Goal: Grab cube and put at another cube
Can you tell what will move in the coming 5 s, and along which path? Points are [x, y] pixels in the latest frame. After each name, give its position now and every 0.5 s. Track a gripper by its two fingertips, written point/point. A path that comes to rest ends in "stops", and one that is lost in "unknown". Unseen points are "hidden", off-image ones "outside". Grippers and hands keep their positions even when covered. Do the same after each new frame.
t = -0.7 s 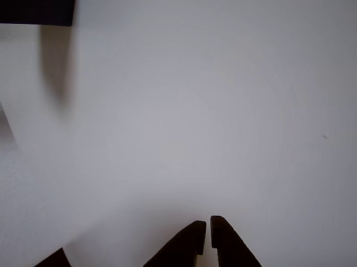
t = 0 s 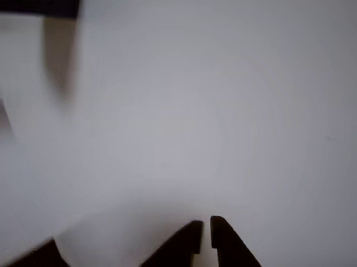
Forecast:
wooden cube with green face: hidden hidden hidden [133, 188] [142, 211] [151, 234] [156, 248] stops
gripper: [200, 221]/[214, 217] [129, 237]/[215, 216] [57, 252]/[215, 215] [7, 261]/[215, 214] [42, 243]/[216, 214] [78, 226]/[216, 214] [99, 216]/[217, 214] stops

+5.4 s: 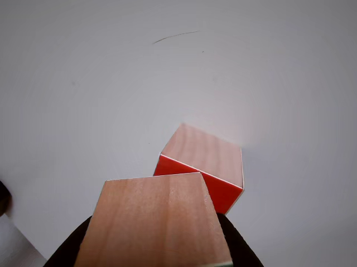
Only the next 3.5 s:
wooden cube with green face: [155, 248] [135, 249] [128, 194] [172, 1] hidden hidden hidden hidden
gripper: [98, 216]/[216, 214] [51, 224]/[215, 214] [13, 260]/[215, 214] [98, 215]/[215, 214] [203, 222]/[214, 217] stops

